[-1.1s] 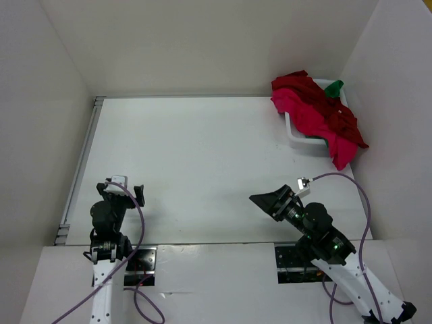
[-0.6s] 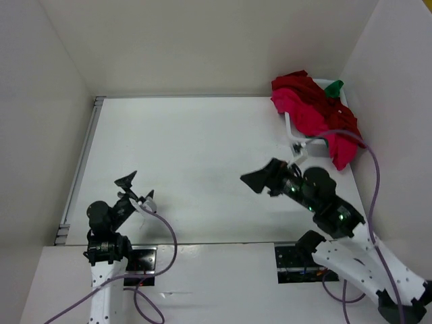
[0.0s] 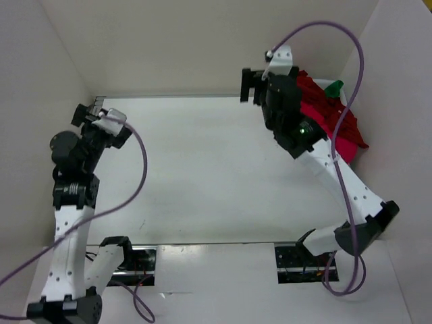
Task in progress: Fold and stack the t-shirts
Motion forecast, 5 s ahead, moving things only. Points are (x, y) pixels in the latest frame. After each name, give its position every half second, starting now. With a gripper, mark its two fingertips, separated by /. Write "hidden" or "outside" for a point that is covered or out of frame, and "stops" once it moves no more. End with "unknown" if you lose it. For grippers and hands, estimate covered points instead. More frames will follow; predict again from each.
dark red t-shirt: (323, 105) (323, 105) (323, 105) (323, 105) (319, 98) (301, 79) (265, 114) (231, 167) (221, 169) (220, 169) (214, 165)
robot's left gripper: (96, 105)/(123, 119) (141, 128)/(156, 136) (152, 133)/(166, 141) (152, 136)/(166, 143) (152, 136)/(167, 142) (158, 125)/(172, 135) (147, 117)/(164, 127) (146, 112)/(163, 126) (206, 180)/(205, 201) (217, 198)/(216, 207) (170, 174)/(171, 176)
robot's right gripper: (247, 82)/(276, 80) (307, 85)/(329, 89) (332, 106)/(352, 114) (339, 126)/(346, 129) (343, 109)/(343, 109) (355, 4)/(355, 4) outside (235, 57)/(235, 57) (249, 93)/(249, 93) (263, 104)/(263, 104) (263, 119)/(263, 119)

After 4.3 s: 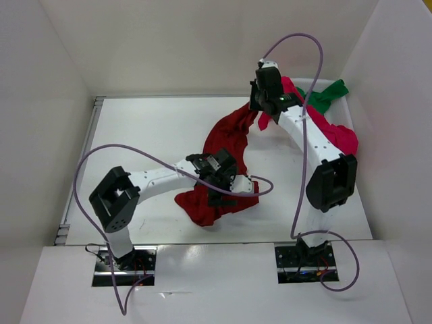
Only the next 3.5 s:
dark red t-shirt: (222, 170) (216, 167) (210, 163) (204, 160) (203, 161) stops
robot's left gripper: (222, 185)/(221, 206) (200, 195)/(200, 195) (159, 167)/(165, 186) (184, 195)/(182, 213) (176, 205)/(176, 216) (176, 208)/(176, 209) (177, 203)/(177, 203) (180, 204)/(181, 212)
robot's right gripper: (254, 102)/(254, 102) (265, 105)/(265, 105) (260, 129)/(260, 129) (260, 129)/(260, 129) (261, 132)/(261, 132) stops

